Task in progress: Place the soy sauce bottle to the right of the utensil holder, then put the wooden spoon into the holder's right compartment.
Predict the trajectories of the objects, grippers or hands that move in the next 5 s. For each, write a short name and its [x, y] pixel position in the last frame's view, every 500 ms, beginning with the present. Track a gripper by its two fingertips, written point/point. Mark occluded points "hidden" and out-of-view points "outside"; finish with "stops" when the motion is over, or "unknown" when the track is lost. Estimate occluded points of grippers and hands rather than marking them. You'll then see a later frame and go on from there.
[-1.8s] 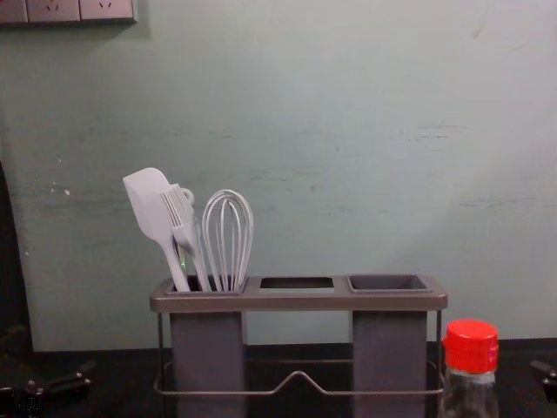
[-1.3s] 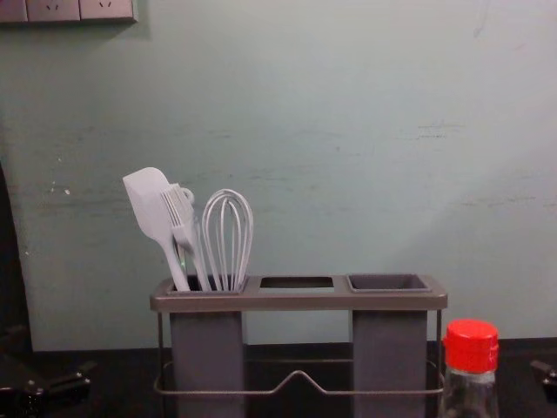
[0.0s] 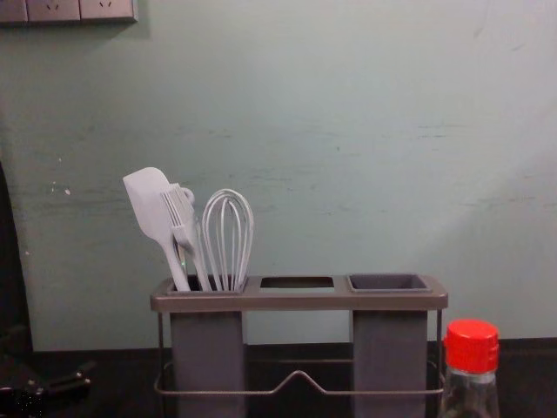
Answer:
soy sauce bottle with red cap: [470, 383] [470, 383] [470, 383] [470, 383] [470, 383] [470, 383] [470, 383] [500, 381] [538, 377] [550, 359] [531, 346]
robot's right gripper: outside outside outside outside [472, 383]/[509, 337] [429, 370]/[472, 329] [433, 366]/[469, 331] [445, 355]/[462, 339] [504, 313]/[520, 298] outside [512, 271]/[528, 260]

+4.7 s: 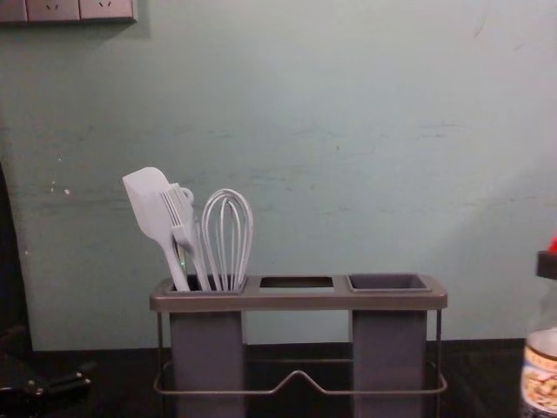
soy sauce bottle with red cap: [548, 348] [520, 345] [511, 350] [506, 354] stops
robot's right gripper: [549, 264]/outside [501, 277]/[518, 267] [492, 284]/[509, 273] [488, 288]/[504, 277] [478, 293]/[512, 270] [496, 269]/[541, 240] [512, 230]/[554, 197] [427, 357]/[472, 296] outside/[410, 409] outside outside

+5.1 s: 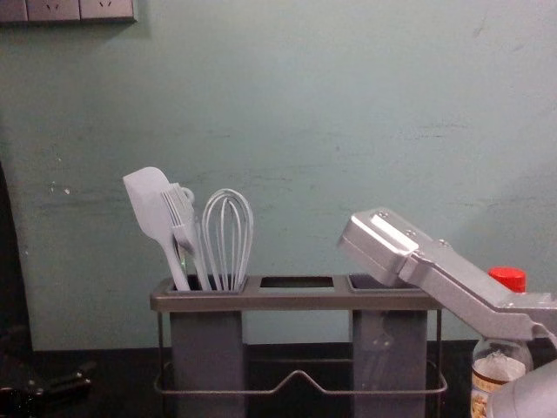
wooden spoon: hidden hidden hidden hidden hidden hidden [318, 338] [374, 170] [371, 114] [340, 140] [329, 167]
robot's right gripper: outside outside outside outside outside outside [261, 376]/[316, 337] [311, 61]/[371, 59] [302, 39]/[361, 34] [272, 88]/[325, 75] [264, 123]/[313, 106]

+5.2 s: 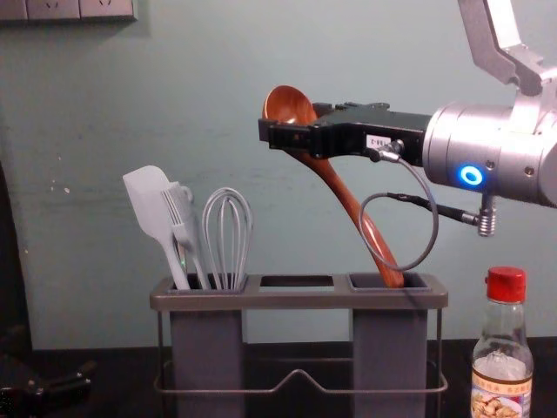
wooden spoon: [328, 177] [336, 199] [368, 214] [385, 251] [381, 274] [362, 278] [357, 279] stops
robot's right gripper: [264, 130]/[313, 113] [277, 153]/[325, 136] [332, 162]/[377, 147] [357, 218]/[400, 199] [355, 237]/[397, 217] [352, 238]/[402, 215] [392, 200]/[453, 179] [483, 241]/outside [527, 357]/outside [519, 396]/outside [519, 396]/outside

